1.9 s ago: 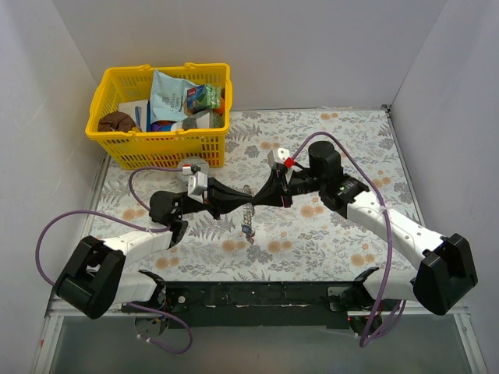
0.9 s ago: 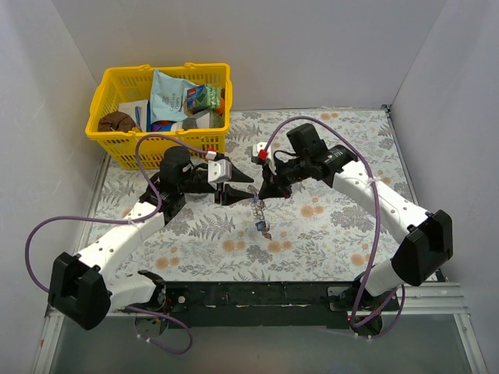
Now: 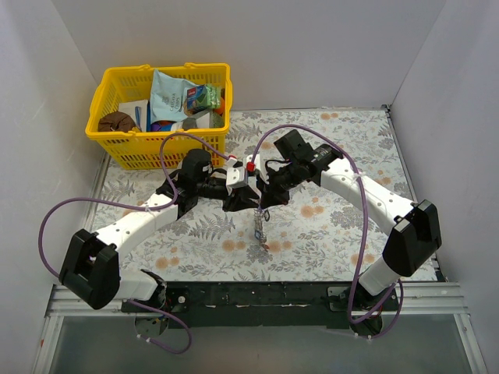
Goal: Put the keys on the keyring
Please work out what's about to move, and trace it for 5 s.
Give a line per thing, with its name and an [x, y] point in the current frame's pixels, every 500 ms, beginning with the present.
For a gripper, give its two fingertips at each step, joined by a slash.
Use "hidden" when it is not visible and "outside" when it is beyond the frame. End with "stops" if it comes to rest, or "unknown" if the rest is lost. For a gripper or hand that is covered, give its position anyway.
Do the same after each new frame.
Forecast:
large metal keyring disc: [259, 218] [255, 219] [252, 219] [252, 219] [252, 220] [255, 218] [257, 219] [254, 206] [254, 208] stops
key with red tag: [264, 245] [252, 244] [245, 243] [246, 242] [249, 244] [255, 243] [260, 246] [259, 235] [260, 237] [257, 241] [254, 241]
key with blue tag: [258, 235] [250, 232] [245, 230] [245, 231] [247, 232] [252, 232] [256, 234] [254, 226] [255, 227] [254, 230] [251, 230]
key with dark tag: [266, 214] [262, 213] [261, 212] [262, 211] [261, 211] [261, 211] [260, 210] [259, 201] stops
robot's left gripper: [259, 199]/[259, 206] [257, 196]/[258, 204] [256, 193]/[256, 200] [256, 196]/[257, 203] [256, 199]/[256, 204] [257, 202]/[257, 204] [257, 204]/[257, 205] [254, 194]/[254, 196] stops
robot's right gripper: [260, 207]/[260, 207] [258, 205]/[258, 205] [257, 205]/[257, 205] [257, 205]/[257, 205] [257, 205]/[257, 205] [257, 206]/[257, 206] [262, 206]/[262, 196] [264, 199]/[264, 188] [260, 197]/[260, 191] [258, 197]/[258, 197] [258, 198]/[258, 198]

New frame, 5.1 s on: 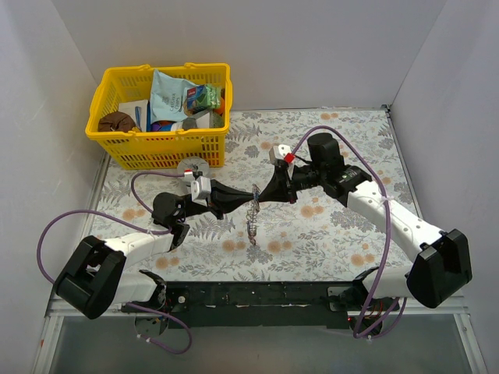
key with red tag: [253, 241] [248, 238] [239, 241] [238, 243] [265, 241] [267, 235] [258, 239] [248, 242] [243, 245] [246, 248] [253, 249]
key with blue tag: [250, 230] [246, 228] [239, 229] [238, 229] [258, 231] [259, 229] [251, 230] [244, 231] [241, 234] [244, 236] [251, 238]
robot's left gripper: [253, 195]/[254, 196] [254, 196]/[254, 198] [254, 198]/[254, 199] [254, 198]/[254, 200] [252, 197]/[252, 198] [252, 197]/[252, 199] [252, 197]/[252, 199] [252, 197]/[252, 199] [252, 197]/[252, 199] [252, 183]/[254, 196] [259, 197]/[260, 205]
robot's right gripper: [258, 198]/[258, 198] [256, 201]/[256, 201] [255, 203]/[255, 203] [253, 204]/[253, 203] [260, 208]/[260, 195] [261, 205]/[261, 189] [257, 200]/[256, 188] [254, 202]/[253, 196] [252, 201]/[252, 201] [255, 196]/[255, 196] [259, 200]/[259, 200]

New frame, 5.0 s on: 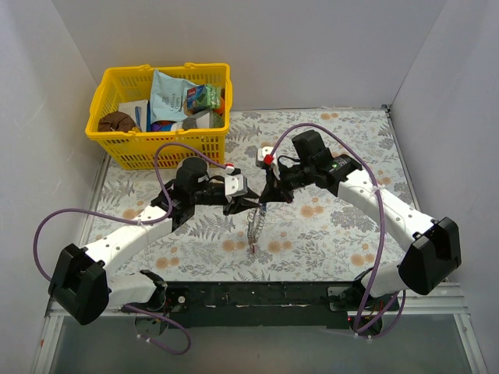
large metal keyring disc: [256, 221] [258, 214] [254, 209] [254, 206] [249, 206] [251, 200] [252, 205] [250, 204] [250, 205] [248, 205] [246, 212]
key with red tag: [253, 249] [251, 236] [246, 229] [250, 234] [252, 239] [268, 226] [264, 235] [253, 231] [251, 234] [251, 235] [258, 239]
key with blue tag: [251, 238] [247, 226] [246, 222] [246, 223] [249, 225] [259, 220] [256, 223] [246, 222] [244, 223] [247, 224] [254, 227]
key with dark tag: [263, 209] [261, 206] [261, 206] [258, 201] [250, 198] [251, 196] [252, 197] [252, 199] [253, 199] [249, 200] [247, 205]
robot's left gripper: [259, 198]/[260, 205] [259, 198]/[260, 201] [259, 198]/[259, 200] [257, 196]/[257, 198] [249, 189]/[250, 190] [250, 188]/[250, 190] [250, 189]/[251, 191] [251, 190]/[251, 192] [250, 191]/[251, 192] [250, 190]/[251, 192] [248, 196]/[248, 198]
robot's right gripper: [259, 200]/[259, 200] [259, 201]/[259, 201] [259, 202]/[259, 198] [259, 200]/[260, 191] [258, 199]/[259, 189] [257, 194]/[257, 185] [255, 192]/[255, 192] [253, 194]/[253, 194] [254, 195]/[254, 193] [258, 206]/[260, 179] [258, 207]/[261, 180]

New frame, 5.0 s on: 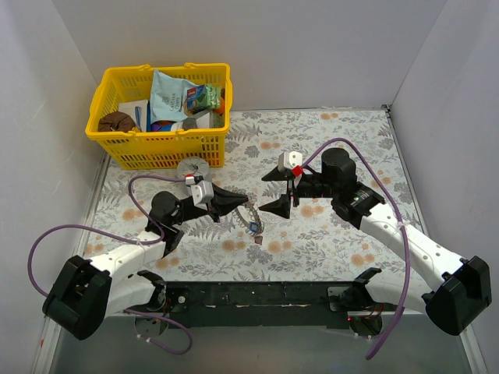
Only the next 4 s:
large metal keyring disc: [246, 212] [249, 216] [259, 200] [269, 192] [259, 198] [250, 206] stops
key with red tag: [258, 239] [260, 239] [266, 225] [272, 218] [268, 220] [276, 215] stops
key with blue tag: [254, 228] [257, 231] [260, 217] [267, 208] [263, 226] [271, 228] stops
key with dark tag: [247, 206] [249, 210] [259, 194] [268, 186] [259, 204] [238, 209] stops
robot's left gripper: [248, 196]/[248, 198] [250, 202]/[250, 204] [259, 188]/[260, 190] [270, 177]/[270, 179] [257, 200]/[258, 202] [242, 188]/[256, 210] [238, 185]/[254, 207] [227, 187]/[247, 200] [201, 187]/[225, 190]
robot's right gripper: [258, 206]/[261, 180] [258, 205]/[261, 179] [259, 204]/[263, 177] [265, 198]/[273, 171] [265, 200]/[274, 174] [264, 200]/[272, 174] [262, 202]/[269, 177] [267, 194]/[281, 174] [302, 182]/[328, 174]

